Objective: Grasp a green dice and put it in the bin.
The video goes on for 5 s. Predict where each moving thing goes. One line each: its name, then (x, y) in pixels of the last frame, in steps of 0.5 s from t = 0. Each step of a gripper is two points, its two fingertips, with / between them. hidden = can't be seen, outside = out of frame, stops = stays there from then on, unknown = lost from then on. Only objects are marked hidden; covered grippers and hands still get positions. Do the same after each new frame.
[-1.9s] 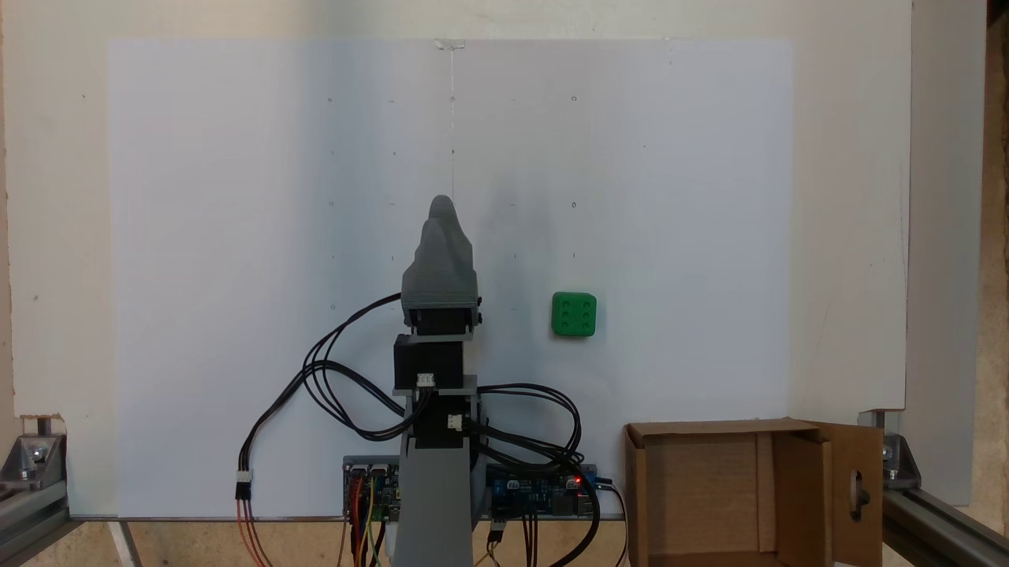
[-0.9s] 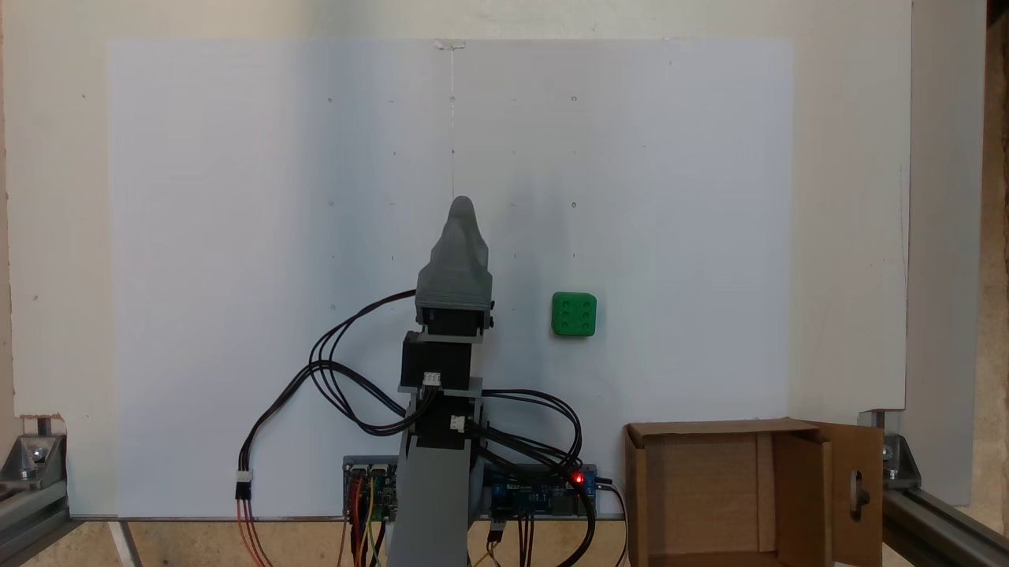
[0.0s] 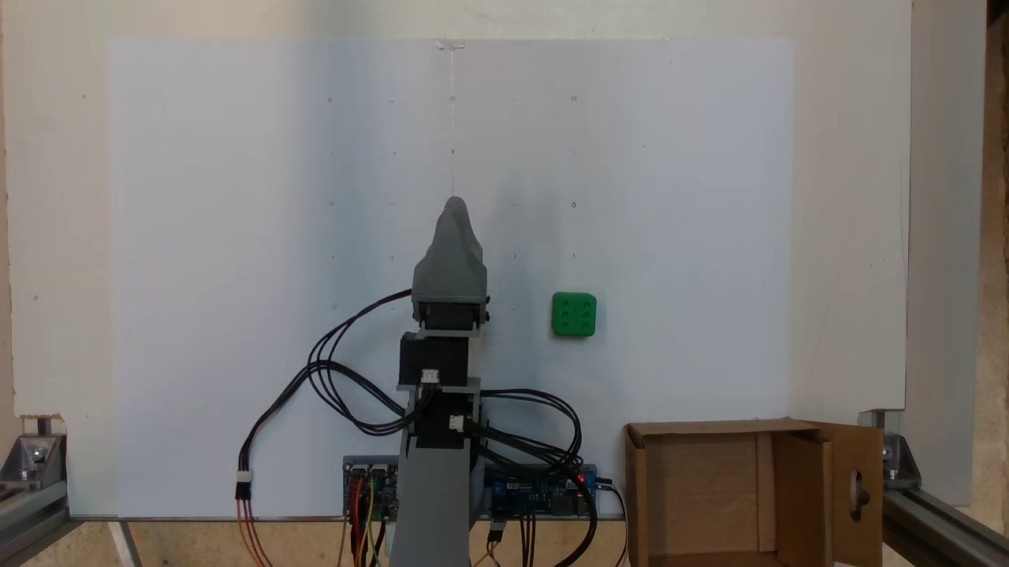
grey robot gripper: (457, 198)/(452, 202) (483, 174)/(483, 163) (512, 245)/(517, 220) (530, 350)/(536, 312) (557, 356)/(563, 312) (585, 342)/(591, 294) (587, 339)/(593, 289) (584, 339)/(589, 287) (580, 339)/(584, 287) (576, 340)/(579, 288) (574, 340)/(576, 288)

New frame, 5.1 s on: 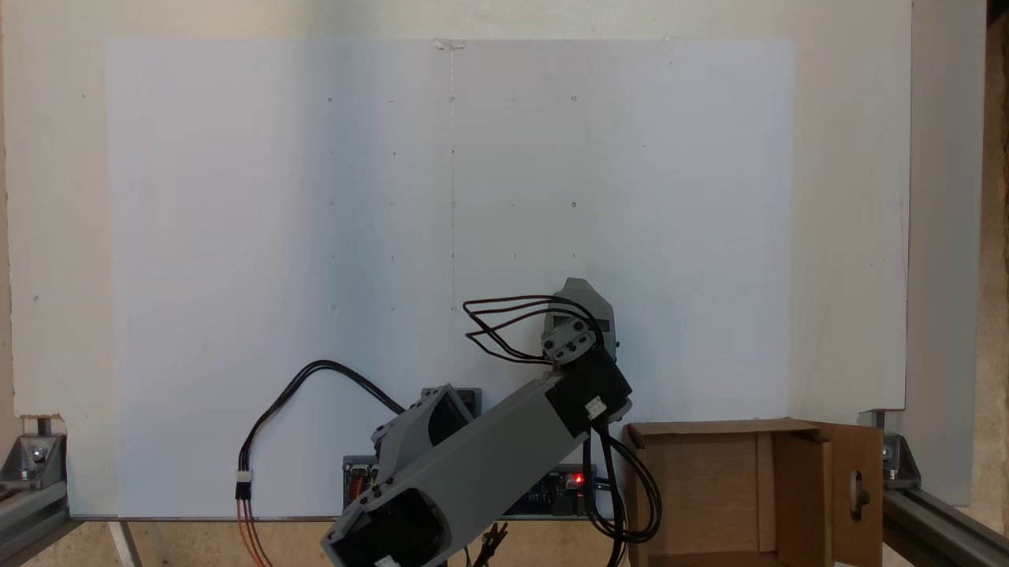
green dice: hidden hidden hidden hidden hidden hidden hidden (574, 313) (574, 313) (575, 313) (594, 308)
grey robot gripper: (574, 340)/(575, 288) (574, 339)/(574, 284) (574, 338)/(575, 283) (575, 338)/(576, 282) (575, 337)/(577, 281) (576, 337)/(577, 283) (576, 336)/(578, 285) (577, 335)/(579, 288) (577, 335)/(579, 291) (577, 335)/(579, 293) (590, 330)/(604, 290)

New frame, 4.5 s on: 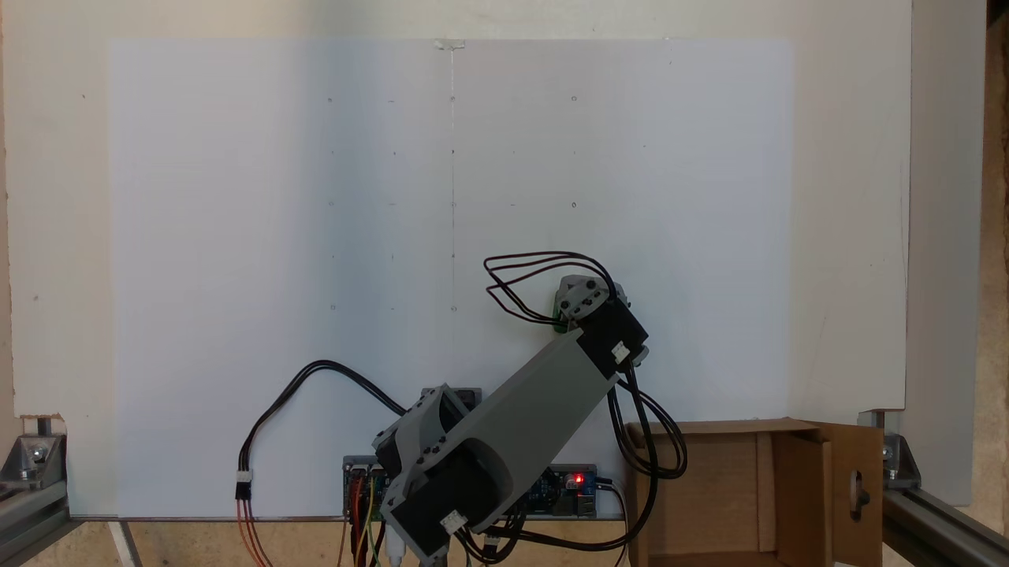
green dice: (575, 313) (594, 308) (612, 302) (738, 414) (770, 486) (750, 507) (728, 519) stops
grey robot gripper: (577, 335)/(579, 293) (590, 330)/(604, 290) (602, 324)/(629, 287) (722, 426)/(760, 414) (756, 494)/(802, 503) (749, 522)/(803, 538) (732, 435)/(786, 443) (696, 180)/(723, 153) (485, 143)/(485, 107) (452, 165)/(453, 147) (451, 188)/(447, 182)

